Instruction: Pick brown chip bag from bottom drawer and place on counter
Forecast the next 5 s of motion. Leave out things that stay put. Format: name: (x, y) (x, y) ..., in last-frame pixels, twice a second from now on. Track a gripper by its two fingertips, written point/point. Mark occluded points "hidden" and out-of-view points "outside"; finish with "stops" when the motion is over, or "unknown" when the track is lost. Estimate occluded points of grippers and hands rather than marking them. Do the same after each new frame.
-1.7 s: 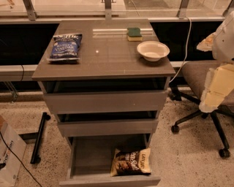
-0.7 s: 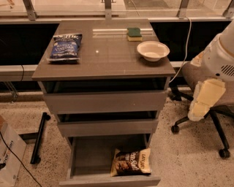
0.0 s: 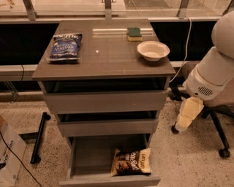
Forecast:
robot gripper with yellow fingers: (179, 129)/(184, 84) (177, 132)/(182, 91) (171, 130)/(176, 92) (164, 127)/(169, 91) (162, 126)/(167, 91) (162, 128)/(168, 93) (163, 135)/(171, 102) (162, 141)/(171, 111) (153, 144)/(163, 118) (145, 146)/(155, 123) (143, 146)/(152, 125)

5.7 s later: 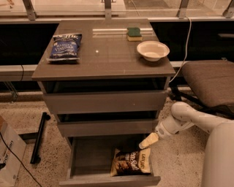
brown chip bag: (131, 163) (131, 163) (131, 163) (131, 163) (129, 163) (124, 163) (122, 164) (126, 162) (139, 160) (142, 157) (147, 141)
robot gripper with yellow fingers: (140, 147)/(149, 127) (137, 149)/(146, 132) (137, 152)/(144, 137) (135, 152)/(142, 139) (133, 154)/(139, 144) (132, 155)/(135, 150) (132, 157)/(133, 154) (134, 155)/(135, 153) (140, 152)/(139, 150) (146, 147)/(145, 144) (151, 130)/(150, 126)

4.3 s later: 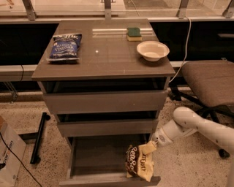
brown chip bag: (140, 162) (145, 146) (151, 115) (155, 87) (155, 83) (152, 71) (144, 51) (136, 35) (127, 34) (117, 35) (108, 37)
robot gripper with yellow fingers: (144, 152)/(143, 149) (149, 135)/(148, 132) (153, 101)/(152, 97) (155, 70)/(153, 65) (155, 65)/(152, 59) (149, 49)/(147, 43) (140, 27)/(139, 20) (133, 10)/(131, 4) (124, 9)/(123, 3) (113, 10)/(113, 5) (102, 12)/(103, 7)

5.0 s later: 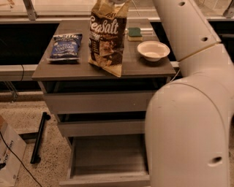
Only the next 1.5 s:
brown chip bag: (108, 37) (107, 40) (106, 43) (106, 46)
robot gripper with yellow fingers: (102, 12)/(103, 7) (98, 19)/(104, 12) (93, 26)/(105, 17) (90, 30)/(106, 21)

